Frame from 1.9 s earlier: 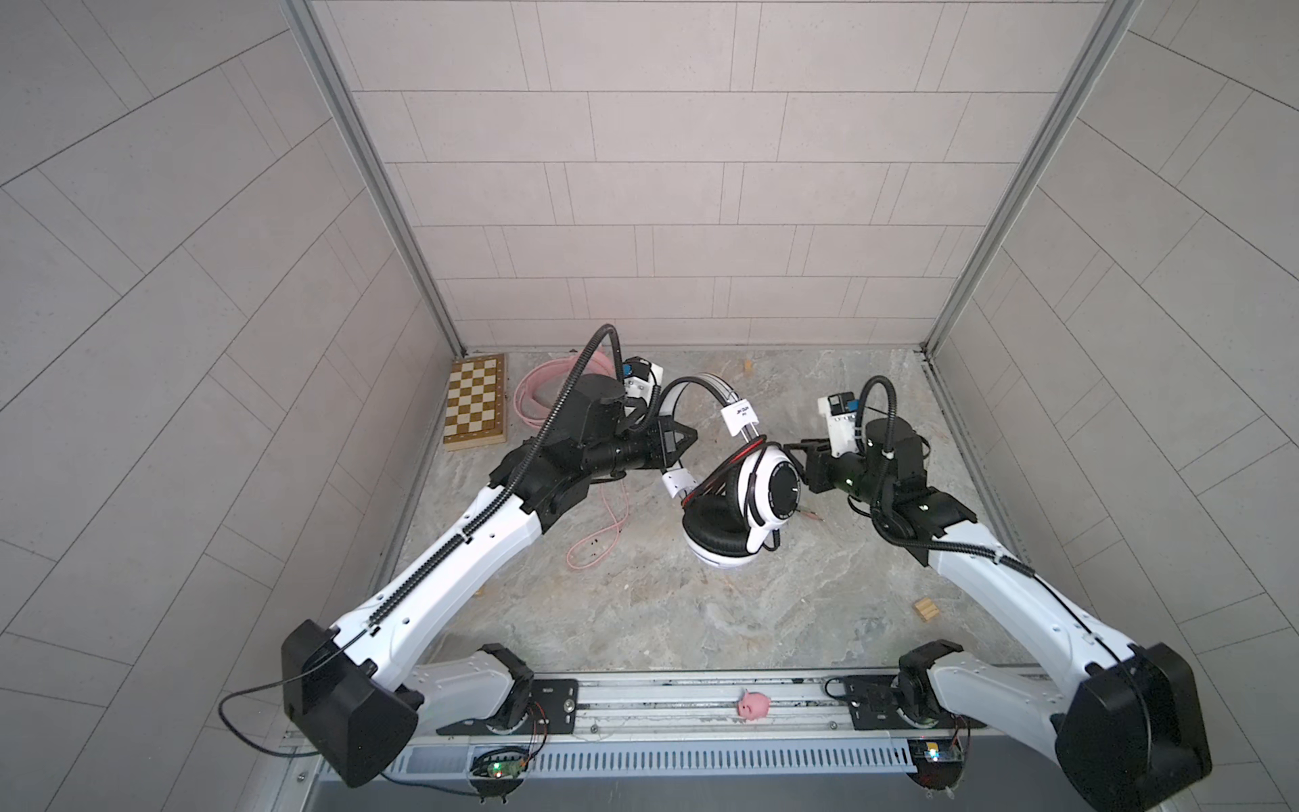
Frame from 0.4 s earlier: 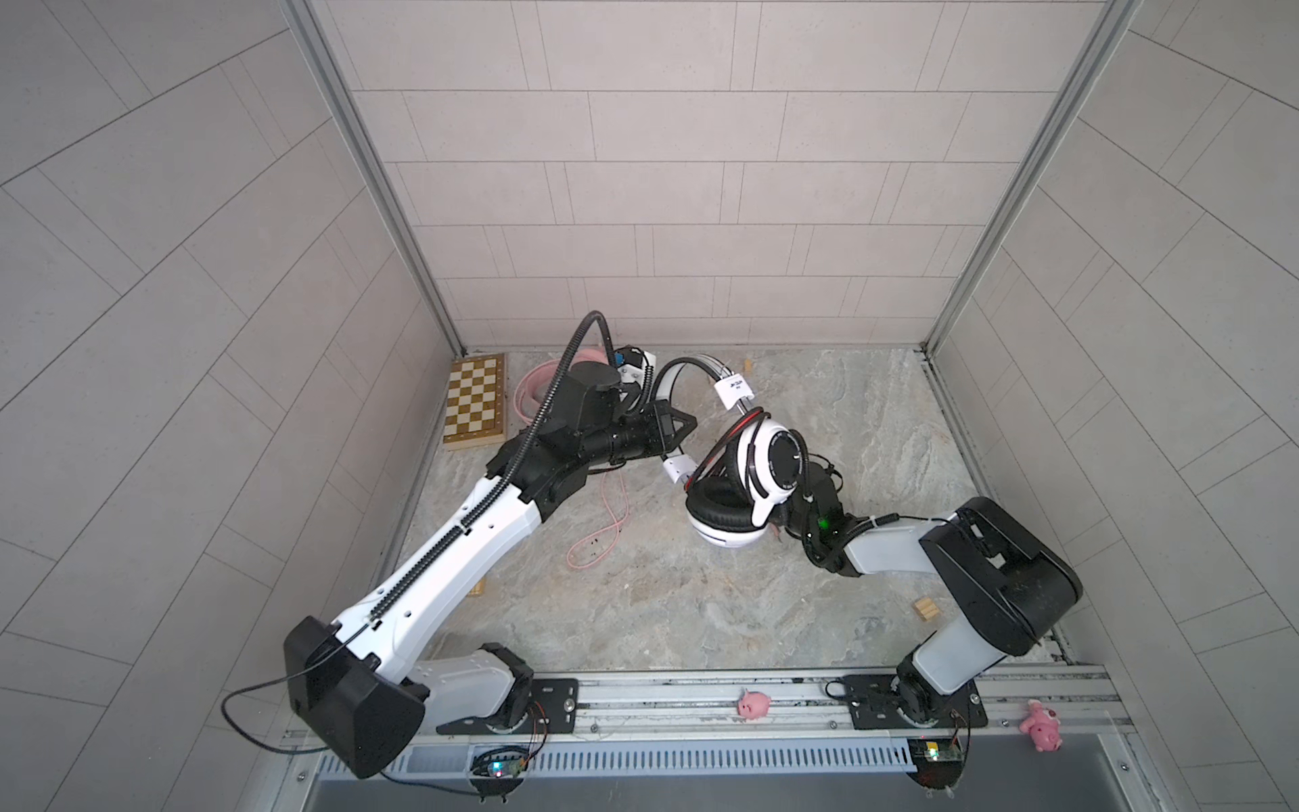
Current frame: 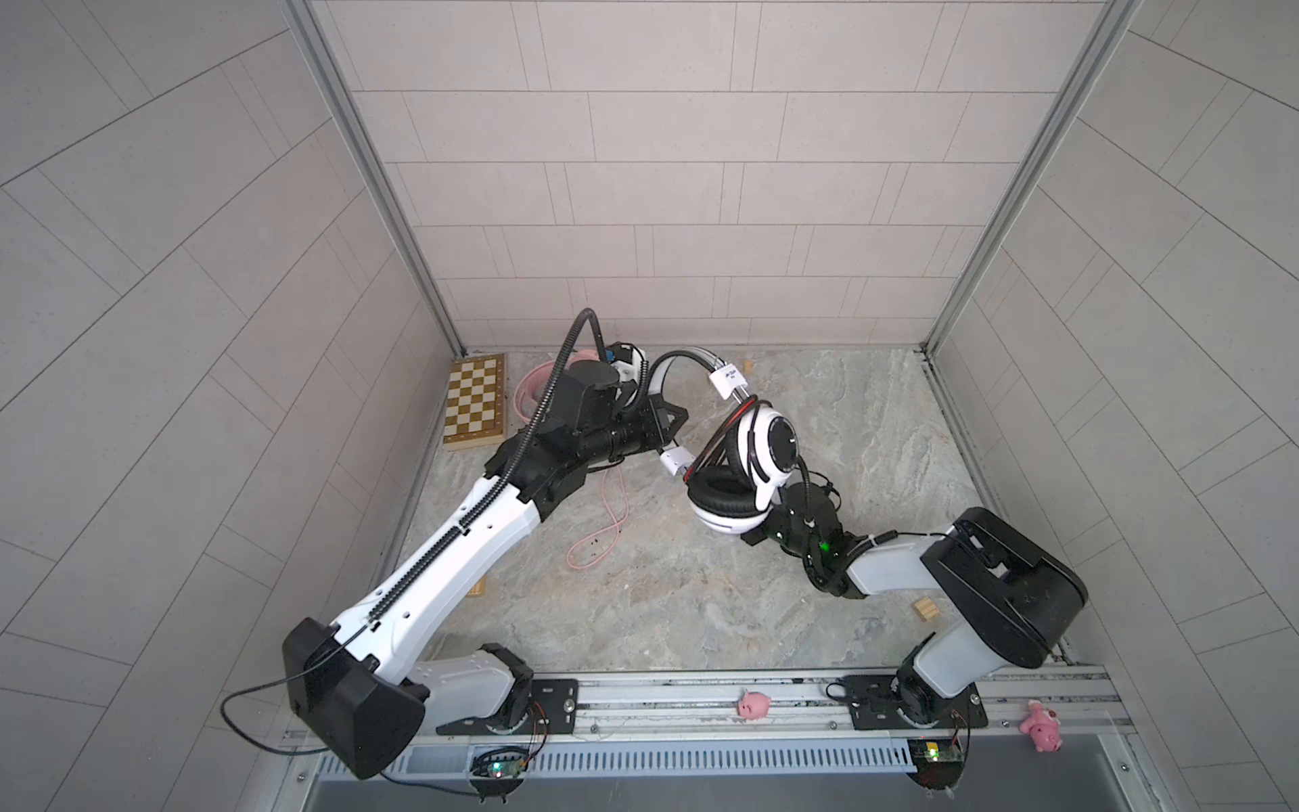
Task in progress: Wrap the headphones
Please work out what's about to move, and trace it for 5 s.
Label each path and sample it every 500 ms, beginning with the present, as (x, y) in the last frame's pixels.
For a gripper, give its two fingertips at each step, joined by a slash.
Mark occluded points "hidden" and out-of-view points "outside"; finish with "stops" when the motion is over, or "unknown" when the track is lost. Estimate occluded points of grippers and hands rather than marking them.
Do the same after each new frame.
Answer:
black and white headphones: (733, 457) (733, 392) (706, 424) (720, 479) (731, 511) (737, 505) (739, 491) (735, 475) (743, 497) (743, 507) (743, 516)
left gripper: (688, 410)/(688, 418) (674, 378)/(676, 386) (664, 398)/(666, 408) (676, 433)/(677, 445) (691, 456)/(691, 467) (706, 455)/(706, 463) (709, 443)/(709, 452) (702, 430)/(702, 438) (710, 449)/(710, 457) (711, 456)/(711, 464) (712, 464)/(712, 472)
right gripper: (743, 532)/(745, 540) (686, 552)/(686, 562) (712, 522)/(712, 532) (762, 489)/(762, 499) (784, 469)/(784, 478) (775, 468)/(775, 477) (786, 467)/(795, 486) (798, 467)/(828, 510) (757, 447)/(794, 483) (748, 462)/(781, 495) (738, 477)/(768, 507)

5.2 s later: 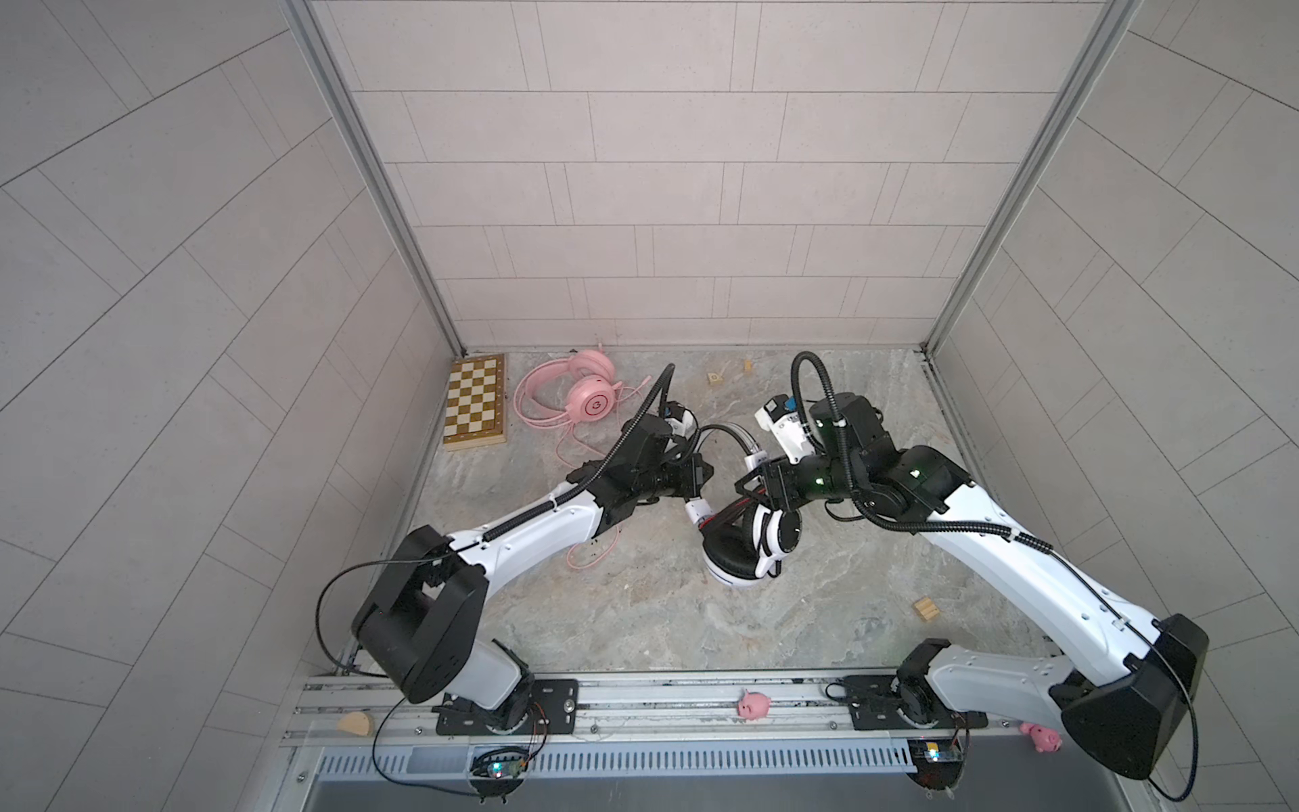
black and white headphones: (743, 520) (763, 512) (790, 452) (831, 403) (850, 400) (865, 408) stops
left gripper: (712, 467)/(712, 475) (692, 449)/(691, 468) (665, 449)/(661, 469) (638, 450)/(634, 466) (631, 450)/(627, 463) (631, 451)/(627, 463) (609, 443)/(603, 461) (585, 443)/(582, 463) (552, 400)/(556, 416) (555, 386)/(561, 403) (559, 384)/(564, 395)
right gripper: (735, 483)/(763, 512) (759, 480)/(776, 501) (797, 427)/(807, 443) (846, 387)/(853, 401) (870, 396)/(877, 410) (892, 408)/(898, 427) (837, 431)/(841, 460) (751, 501)/(767, 536) (741, 507)/(759, 544) stops

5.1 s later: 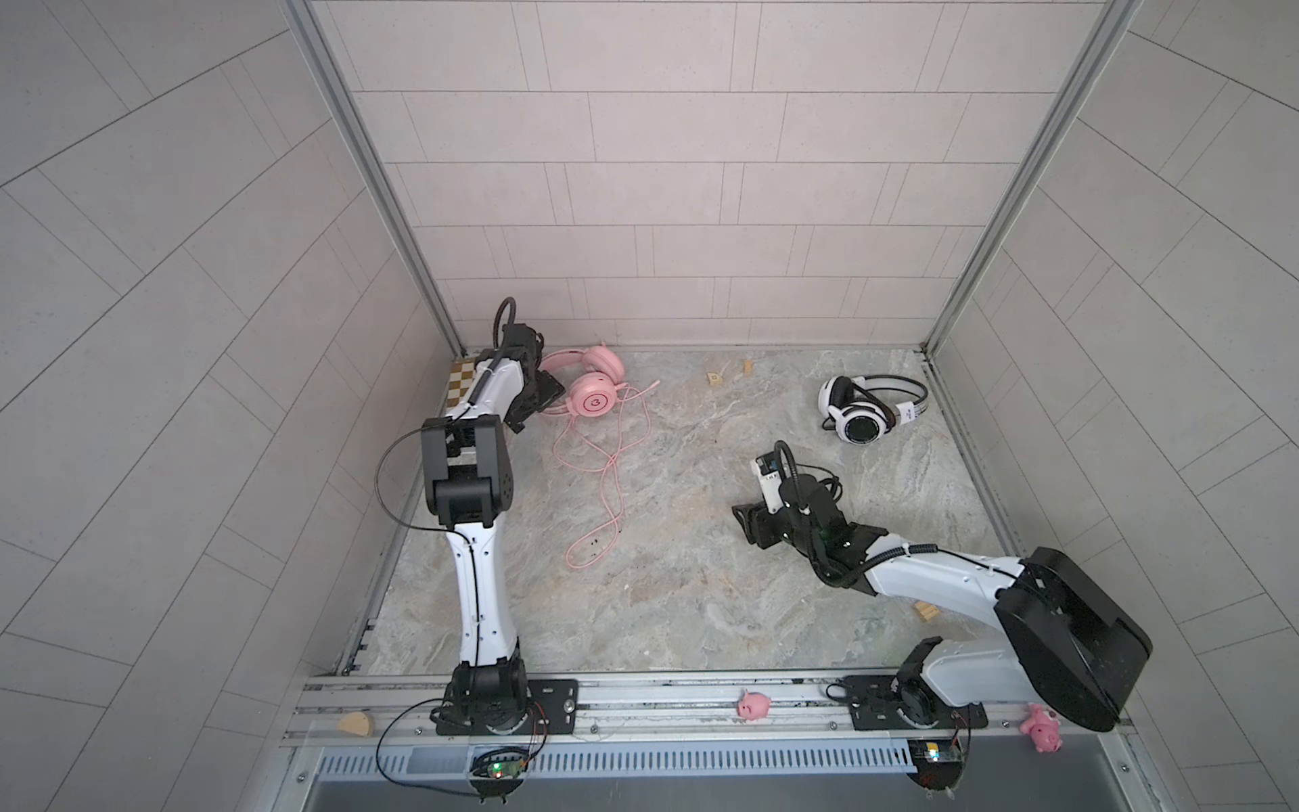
pink wired headphones: (582, 386) (585, 386) (589, 392) (593, 399) (606, 409) (652, 432) (663, 432) (672, 441) (683, 455) (691, 464) (696, 465)
left gripper: (560, 384)/(564, 394) (564, 376)/(568, 386) (562, 381)/(565, 391) (560, 387)/(563, 397) (569, 395)/(570, 405) (621, 413)/(618, 423) (630, 418)/(626, 428) (647, 425)/(640, 437) (669, 433)/(659, 448) (685, 439)/(673, 456) (685, 441)/(674, 456)
right gripper: (733, 507)/(749, 542) (729, 505)/(745, 540) (726, 505)/(743, 539) (723, 504)/(742, 539) (716, 494)/(734, 529) (691, 448)/(703, 484) (673, 445)/(680, 478) (688, 450)/(696, 482) (711, 454)/(722, 487) (728, 458)/(740, 490) (731, 456)/(744, 489)

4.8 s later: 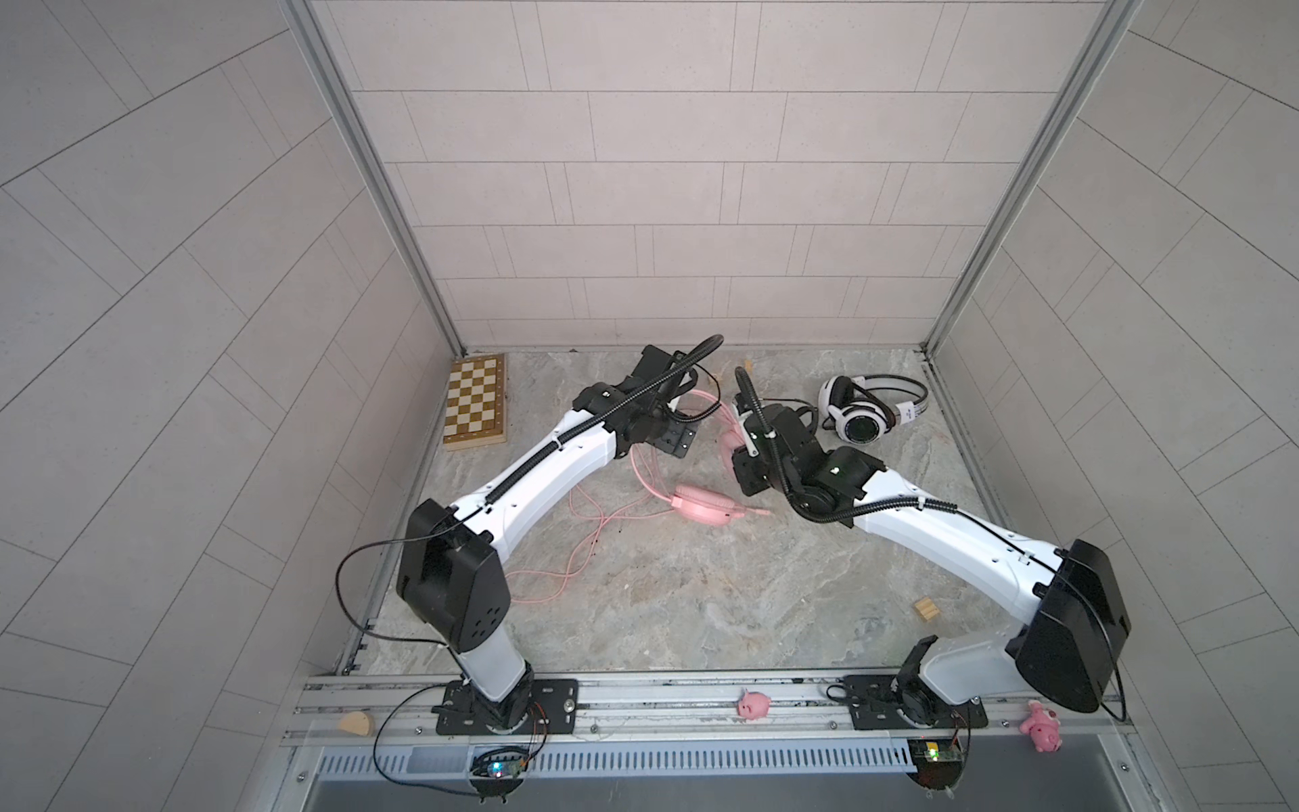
pink wired headphones: (692, 465) (701, 465) (686, 436) (648, 387) (616, 348) (612, 340) (582, 333) (598, 341) (628, 353) (659, 369) (682, 390)
left gripper: (690, 441)/(678, 457) (677, 441)/(668, 454) (639, 422)/(635, 432) (600, 388)/(598, 398) (574, 360)/(572, 370) (574, 354)/(572, 364) (547, 355)/(545, 365) (559, 361)/(557, 371) (582, 368)/(580, 378) (608, 375)/(606, 385) (630, 389)/(628, 399)
right gripper: (733, 459)/(745, 491) (729, 452)/(742, 486) (766, 436)/(777, 474) (717, 461)/(733, 496) (635, 488)/(658, 521) (628, 453)/(642, 481) (691, 429)/(697, 441) (722, 422)/(726, 431) (741, 420)/(745, 428) (766, 420)/(770, 428) (764, 431)/(768, 439)

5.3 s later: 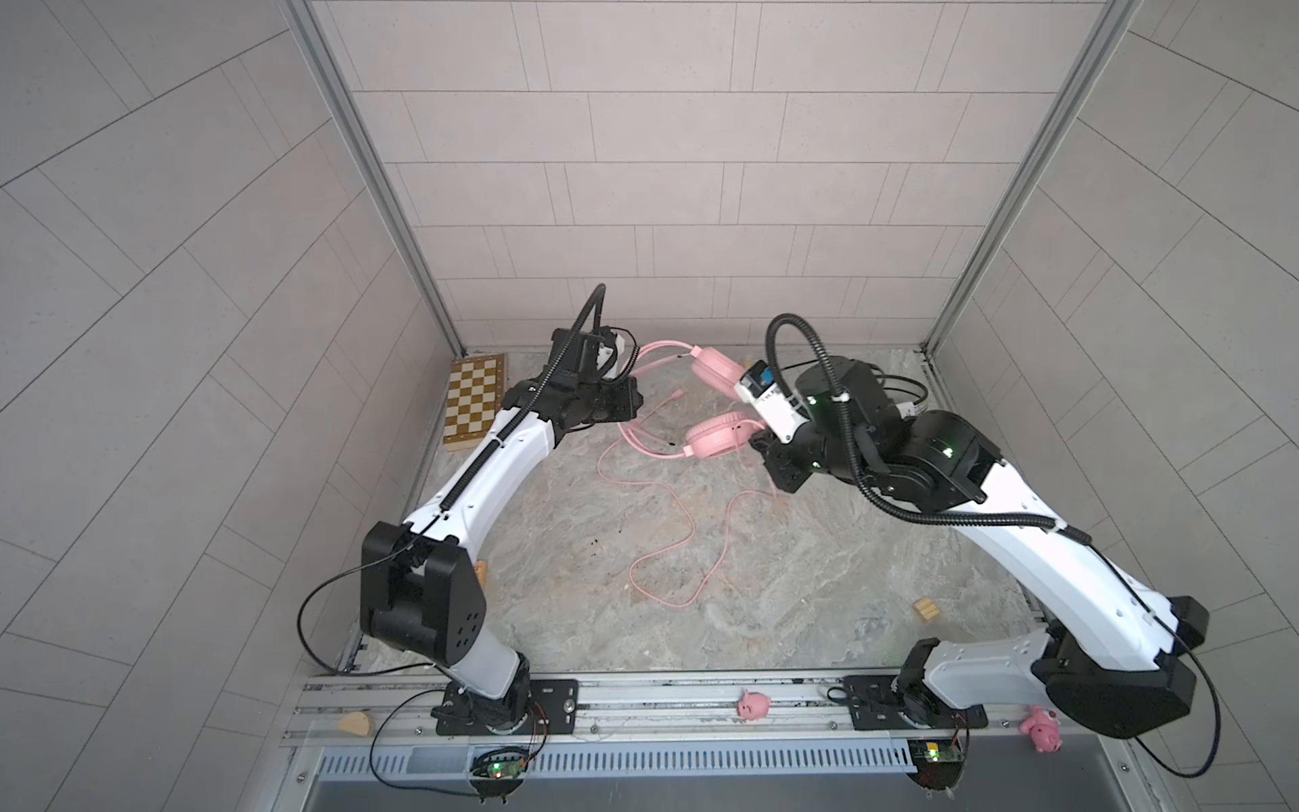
pink wired headphones: (692, 402) (700, 410) (702, 410) (658, 378) (658, 288) (656, 246) (622, 252) (631, 320) (680, 378) (699, 394) (719, 410)
left gripper: (641, 398)/(639, 408) (645, 404)/(643, 414) (645, 404)/(643, 414) (603, 384)/(601, 394) (595, 292)/(593, 302) (593, 252)/(591, 262) (565, 275)/(564, 285) (576, 340)/(574, 351) (631, 382)/(629, 392) (651, 391)/(650, 400) (672, 400)/(670, 409)
right gripper: (753, 438)/(757, 447) (704, 459)/(708, 467) (652, 481)/(656, 489) (710, 489)/(714, 497) (767, 505)/(792, 542) (712, 493)/(741, 526) (721, 485)/(737, 505) (727, 458)/(731, 466) (723, 445)/(727, 453) (757, 418)/(762, 426) (792, 392)/(798, 399)

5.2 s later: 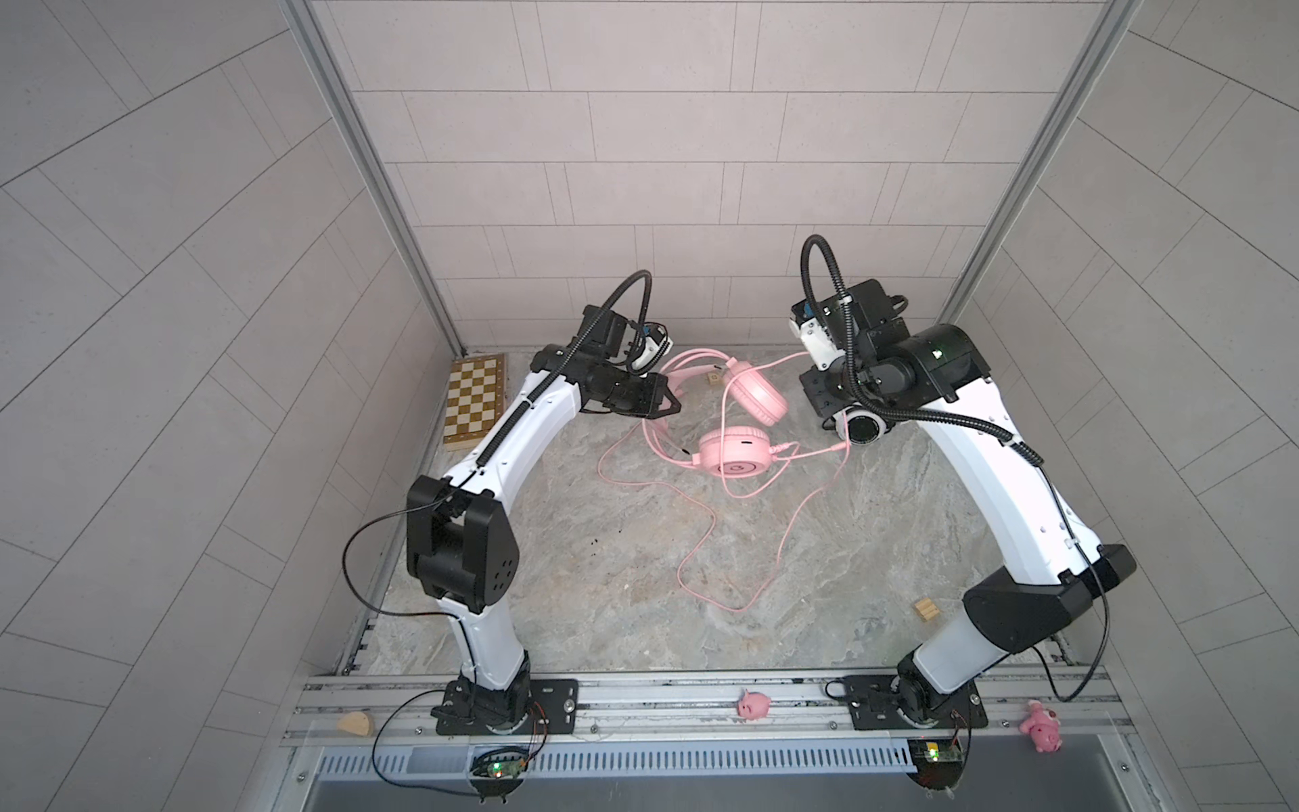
pink wired headphones: (727, 416) (727, 424) (726, 427) (734, 433) (743, 441) (750, 430) (749, 418) (742, 402) (718, 378) (672, 345) (623, 315)
left gripper: (680, 404)/(678, 412) (681, 409)/(679, 417) (681, 410)/(679, 419) (690, 413)/(688, 421) (706, 416)/(705, 424) (715, 408)/(715, 416) (718, 398)/(718, 406) (712, 383)/(712, 391) (691, 367)/(691, 375) (650, 346)/(650, 354) (605, 329)/(605, 337)
right gripper: (806, 382)/(812, 388) (807, 382)/(813, 388) (809, 384)/(815, 390) (789, 386)/(795, 392) (780, 387)/(786, 393) (788, 398)/(794, 404) (782, 411)/(788, 418) (765, 417)/(769, 425) (723, 445)/(726, 453) (677, 496)/(680, 504) (686, 524)/(690, 532)

